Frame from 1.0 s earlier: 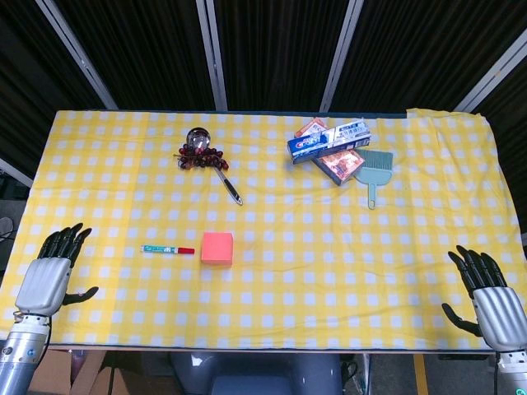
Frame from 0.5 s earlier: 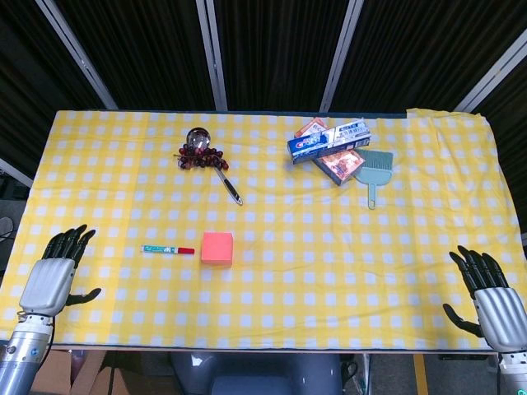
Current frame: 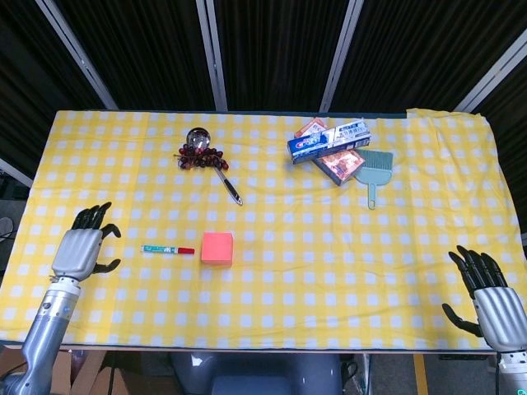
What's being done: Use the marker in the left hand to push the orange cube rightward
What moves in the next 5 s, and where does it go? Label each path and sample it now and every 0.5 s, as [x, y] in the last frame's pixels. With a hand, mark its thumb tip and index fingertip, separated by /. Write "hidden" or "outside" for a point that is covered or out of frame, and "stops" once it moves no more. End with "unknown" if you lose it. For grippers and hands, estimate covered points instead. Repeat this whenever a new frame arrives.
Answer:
green marker with red cap: [168, 249] [168, 249] [168, 249] [168, 249] [171, 248] [178, 248] [195, 249] [216, 248] [233, 250] [242, 251] [259, 255]
orange cube: [217, 249] [217, 249] [217, 249] [217, 249] [217, 249] [221, 249] [236, 253] [256, 253] [274, 258] [283, 259] [299, 263]
left robot hand: [119, 261]/[119, 236] [151, 250]/[151, 235] [157, 254]/[157, 243] [161, 252]/[161, 244] [163, 251]/[163, 243] [172, 251]/[173, 243] [189, 253]/[190, 245] [207, 251]/[208, 243] [224, 253]/[226, 245] [233, 253]/[234, 245] [249, 257]/[251, 249]

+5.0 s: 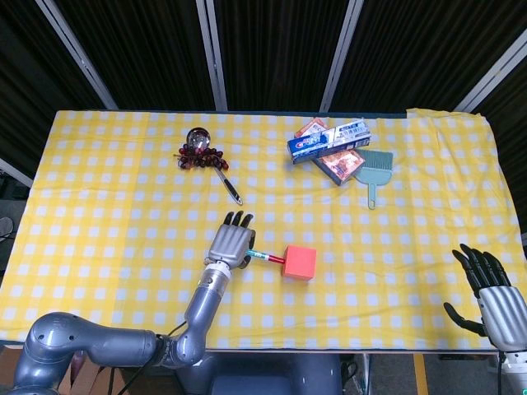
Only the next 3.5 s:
green marker with red cap: [259, 255] [276, 256] [295, 263] [308, 267] [314, 270] [303, 264] [245, 244] [184, 246]
orange cube: [299, 263] [316, 267] [335, 274] [348, 279] [353, 282] stops
left robot hand: [249, 257]/[251, 249] [268, 257]/[269, 249] [286, 263]/[288, 255] [298, 267]/[301, 259] [304, 271]/[306, 263] [293, 265]/[296, 257] [235, 246]/[237, 237] [174, 249]/[175, 241]

